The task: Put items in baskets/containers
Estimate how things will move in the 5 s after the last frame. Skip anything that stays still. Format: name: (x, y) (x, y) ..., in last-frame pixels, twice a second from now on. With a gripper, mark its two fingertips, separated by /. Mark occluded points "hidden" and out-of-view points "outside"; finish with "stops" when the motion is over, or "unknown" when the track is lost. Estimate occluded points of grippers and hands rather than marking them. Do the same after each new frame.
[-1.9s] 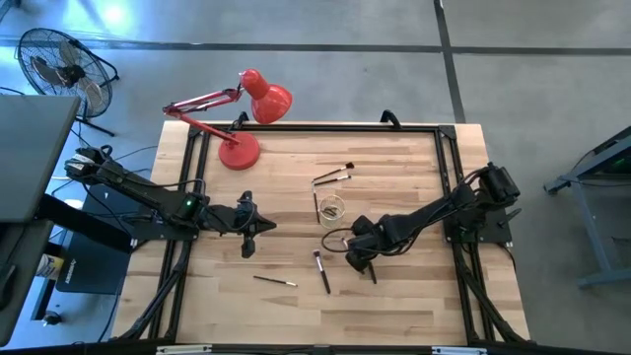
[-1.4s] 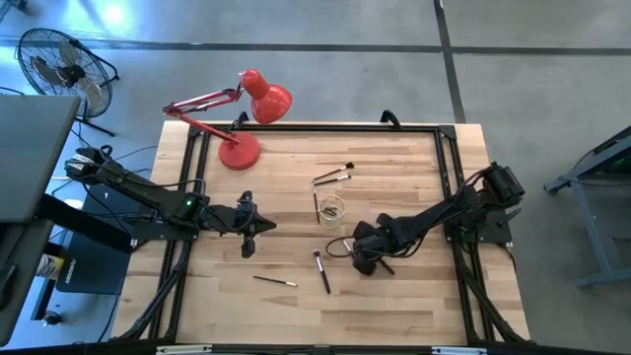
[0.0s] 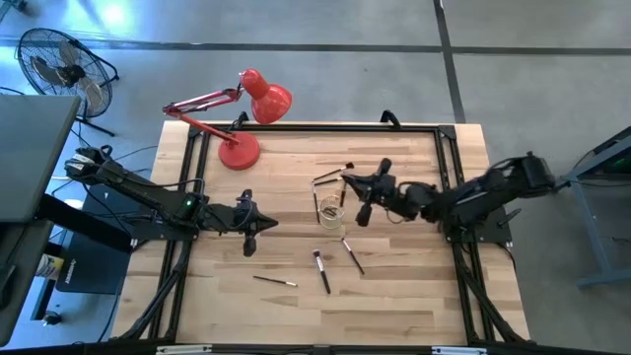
thick black makeup brush: (343, 190) (331, 200) (329, 205) stops
robot's left gripper: (278, 223)/(278, 223) (278, 222)/(278, 222) (278, 222)/(278, 222) (278, 222)/(278, 222) (283, 226)/(283, 226) (298, 238)/(298, 238) (305, 266)/(305, 266) (298, 287)/(298, 289) stops
robot's right gripper: (344, 179)/(344, 179) (329, 192)/(329, 191) (329, 193)/(331, 188) (353, 206)/(355, 202) (379, 224)/(379, 224) (384, 248)/(384, 248) stops

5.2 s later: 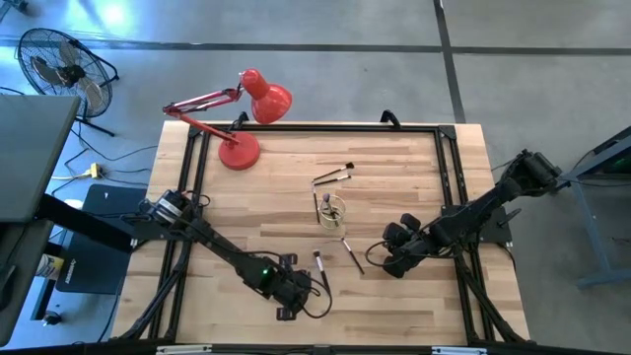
robot's left gripper: (299, 286)/(298, 292) (294, 285)/(294, 291) (292, 285)/(292, 290) (295, 284)/(295, 284) (315, 234)/(315, 234) (352, 196)/(352, 196) (340, 181)/(340, 181) (342, 189)/(342, 189) (342, 190)/(343, 195) (341, 179)/(344, 186) (336, 155)/(338, 161)

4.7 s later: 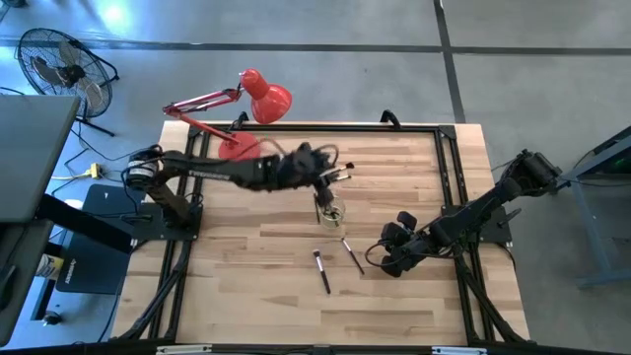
robot's left gripper: (336, 165)/(339, 172) (335, 158)/(336, 164) (347, 161)/(348, 167) (344, 167)/(345, 173) (352, 167)/(353, 170) (315, 203)/(315, 203) (286, 220)/(286, 220) (286, 222)/(286, 222) (287, 225)/(287, 225) stops
robot's right gripper: (378, 244)/(378, 244) (378, 244)/(378, 244) (378, 244)/(378, 244) (378, 244)/(378, 243) (379, 242)/(379, 242) (379, 238)/(379, 238) (378, 207)/(379, 206) (369, 189)/(371, 185) (351, 186)/(353, 182) (351, 180)/(352, 179) (355, 182)/(356, 182)

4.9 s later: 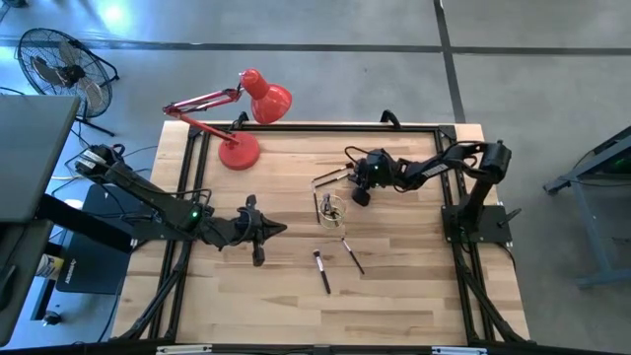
small-tipped black makeup brush: (333, 180) (333, 180) (333, 180) (333, 180) (336, 176) (349, 183) (362, 186) (346, 205) hidden hidden hidden
robot's right gripper: (355, 183)/(355, 182) (357, 182)/(359, 179) (353, 179)/(356, 172) (349, 182)/(350, 176) (355, 183)/(355, 183) (365, 188)/(365, 188) (380, 194)/(380, 194) (373, 204)/(373, 204) (355, 209)/(355, 209) (347, 205)/(347, 202) (364, 199)/(366, 191)

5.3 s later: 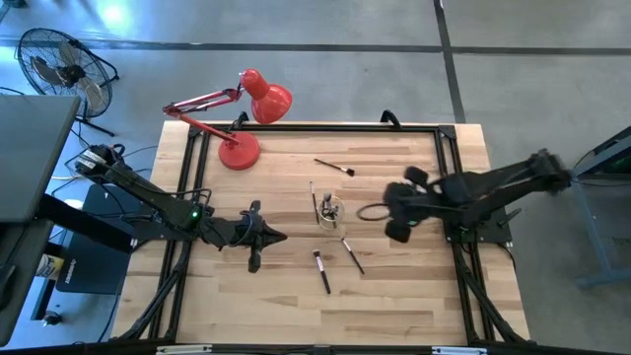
thin black makeup brush: (314, 202) (314, 202) (314, 202) (314, 202) (314, 202) (314, 202) (314, 202) (306, 203) (293, 213) (297, 221) (311, 212)
robot's left gripper: (287, 238)/(287, 238) (292, 215)/(292, 215) (302, 183)/(302, 183) (300, 171)/(305, 172) (309, 177)/(314, 178) (309, 180)/(314, 181) (308, 181)/(311, 182) (306, 184)/(306, 184) (299, 187)/(299, 187) (302, 185)/(302, 185) (321, 190)/(321, 190)
robot's right gripper: (385, 207)/(387, 200) (377, 227)/(378, 222) stops

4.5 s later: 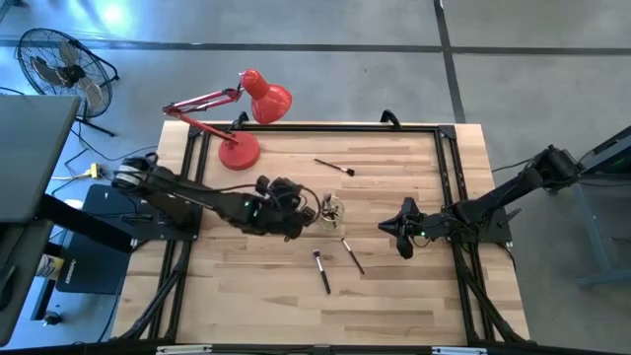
thin black makeup brush: (297, 221) (311, 212) (326, 203) (334, 202) (334, 208) stops
robot's left gripper: (302, 185)/(302, 185) (321, 190)/(321, 190) (337, 182)/(337, 182) (344, 189)/(344, 189) (344, 196)/(344, 197) (341, 184)/(344, 196) (313, 192)/(318, 204) (293, 232)/(294, 233) (287, 231)/(287, 231) stops
robot's right gripper: (378, 228)/(379, 226) (378, 228)/(378, 226) (378, 228)/(378, 227) (378, 228)/(378, 227) (378, 228)/(378, 226) (378, 228)/(379, 226) (379, 230)/(379, 228) (379, 230)/(379, 229) (362, 235)/(362, 235) (351, 250)/(351, 249) (343, 242)/(347, 237)

